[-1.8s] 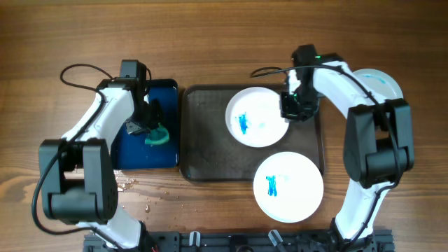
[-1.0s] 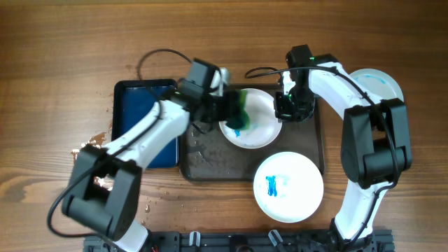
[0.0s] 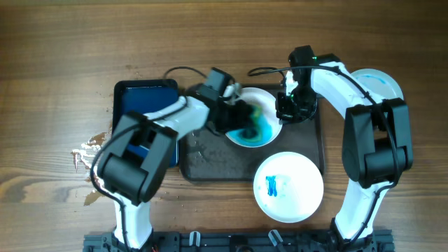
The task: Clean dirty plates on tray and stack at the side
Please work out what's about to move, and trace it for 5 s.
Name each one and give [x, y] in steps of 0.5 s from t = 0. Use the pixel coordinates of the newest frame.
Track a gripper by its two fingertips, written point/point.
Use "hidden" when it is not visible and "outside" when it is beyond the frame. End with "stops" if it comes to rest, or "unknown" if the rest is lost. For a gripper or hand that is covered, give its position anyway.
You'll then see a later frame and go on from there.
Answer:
white plate with blue stain: [251, 117] [249, 118] [251, 122] [250, 123] [247, 127] [250, 129] [249, 128] [248, 128] [248, 127] [247, 127] [242, 116]
green sponge: [251, 122] [237, 113] [242, 121] [254, 120] [237, 119] [258, 129] [218, 128] [177, 127] [145, 130] stops
robot's left gripper: [250, 124]/[251, 124] [233, 113]/[233, 113] [242, 124]/[242, 124] [248, 114]/[248, 114] [233, 126]/[233, 126] [253, 124]/[253, 124] [228, 129]/[228, 129] [188, 121]/[188, 121] [136, 126]/[141, 123] [113, 123]/[141, 99] [113, 123]/[142, 100]
robot's right gripper: [281, 123]/[281, 123] [279, 126]/[280, 126] [281, 127]/[281, 127] [281, 128]/[282, 128] [279, 130]/[280, 130] [280, 130]/[280, 130] [278, 130]/[279, 130] [279, 130]/[279, 130] [279, 130]/[280, 130] [278, 127]/[278, 127] [273, 110]/[273, 110]

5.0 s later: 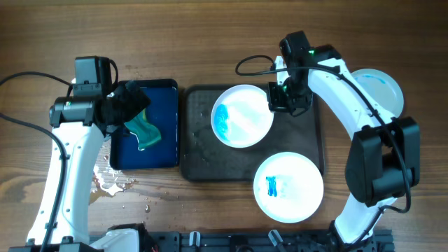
white plate with blue stain: [242, 116] [243, 120] [237, 115] [227, 118] [194, 109] [172, 102] [167, 102] [162, 101] [157, 100] [236, 63] [350, 86]
robot's left gripper: [113, 123]/[142, 100] [114, 123]/[142, 99] [114, 123]/[142, 99] [110, 110]/[137, 86] [70, 135]/[86, 102] [74, 140]/[89, 107] [74, 141]/[90, 109] stops
robot's right gripper: [273, 110]/[273, 110] [272, 121]/[275, 122] [265, 120]/[266, 120] [258, 118]/[259, 118] [209, 89]/[209, 89] [195, 83]/[195, 83] [147, 72]/[147, 72] [142, 74]/[142, 74] [148, 79]/[148, 79] [240, 53]/[240, 53] [404, 105]/[404, 105]

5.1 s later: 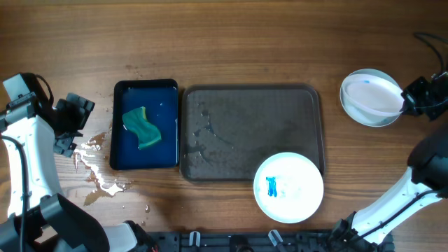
white plate with blue stain: [288, 187] [288, 187] [288, 187] [288, 187] [291, 186] [278, 169] [261, 148] [246, 130] stops
robot's left gripper: [76, 143]/[92, 111] [80, 141]/[97, 109] [80, 140]/[97, 108] [80, 138]/[97, 106] [80, 138]/[97, 106] [80, 138]/[97, 107] [81, 137]/[96, 108] [101, 115]/[101, 115] [138, 135]/[149, 119] [142, 124]/[154, 117] [149, 123]/[149, 123]
robot's right gripper: [402, 111]/[402, 111] [384, 98]/[393, 107] [298, 82]/[321, 84] [283, 167]/[320, 174] [292, 193]/[324, 210] [285, 173]/[305, 182] [292, 162]/[292, 162] [275, 134]/[275, 134] stops

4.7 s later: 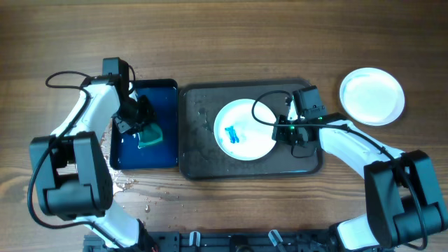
white plate with blue stain: [246, 130] [245, 130] [245, 131] [244, 131] [244, 131] [244, 132] [243, 133] [242, 134] [241, 136] stops
green sponge: [148, 131] [136, 115] [124, 99] [135, 98] [185, 119] [257, 140] [246, 135] [235, 129] [232, 130] [249, 145] [240, 129]
robot's left gripper: [143, 128]/[156, 121] [154, 120]/[154, 120] [127, 105]/[127, 105] [143, 114]/[143, 114] [187, 118]/[187, 118] [259, 139]/[259, 139] [221, 133]/[221, 133] [266, 141]/[266, 141] [216, 130]/[216, 130] [256, 156]/[256, 156] [223, 129]/[223, 129]
robot's right gripper: [275, 135]/[275, 135] [274, 136]/[274, 136] [273, 137]/[274, 137] [273, 137]/[273, 137] [273, 137]/[273, 138] [273, 138]/[273, 138] [271, 140]/[272, 140] [273, 142]/[273, 142] [268, 146]/[268, 146] stops

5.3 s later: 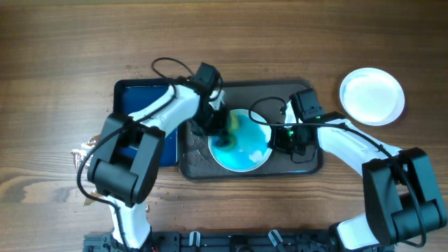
white plate with blue stain: [240, 140] [241, 137] [240, 139] [241, 136] [242, 133] [242, 133] [242, 134] [242, 135] [242, 135] [242, 120] [248, 123]
green sponge: [227, 132] [256, 125] [228, 127] [208, 124] [187, 121] [168, 123] [148, 124] [159, 123] [155, 122] [150, 120] [150, 119]
blue water basin: [145, 123] [145, 123] [145, 123] [136, 124] [128, 124] [129, 124] [130, 123] [146, 122] [153, 122] stops
robot's left gripper: [224, 135]/[224, 135] [255, 127]/[255, 127] [225, 127]/[225, 127] [171, 122]/[171, 122] [185, 119]/[185, 119] [137, 107]/[138, 107] [150, 120]/[150, 120] [171, 121]/[179, 120] [140, 126]/[163, 117] [128, 111]/[162, 96] [121, 103]/[153, 85]
robot's right gripper: [270, 146]/[270, 147] [270, 147]/[271, 147] [270, 146]/[270, 146] [271, 138]/[271, 138] [271, 139]/[271, 139] [271, 139]/[272, 139] [271, 139]/[272, 139] [272, 140]/[272, 140] [272, 140]/[272, 140] [270, 125]/[270, 125] [298, 130]/[298, 130]

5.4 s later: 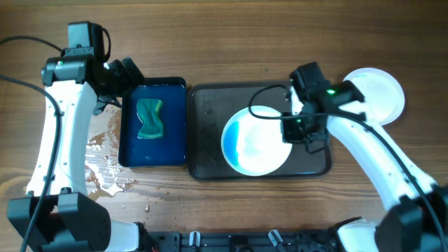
white plate with blue stain: [257, 141] [190, 115] [164, 99] [139, 83] [147, 92] [155, 101] [163, 118] [234, 62] [295, 77] [356, 91] [372, 95]
robot's left gripper: [106, 101]/[137, 80] [81, 110]/[109, 84] [77, 118]/[102, 91] [77, 118]/[102, 91] [76, 119]/[100, 91] [76, 119]/[101, 91] [77, 120]/[101, 91] [95, 113]/[120, 87] [120, 110]/[147, 89] [125, 108]/[153, 89] [125, 102]/[154, 85]
robot's right gripper: [288, 139]/[288, 139] [220, 102]/[220, 102] [196, 88]/[196, 88] [142, 65]/[142, 65] [142, 66]/[142, 65] [153, 82]/[153, 82] [185, 95]/[185, 95] [272, 62]/[272, 62] [406, 88]/[407, 88] [391, 112]/[406, 126] [374, 81]/[400, 97]

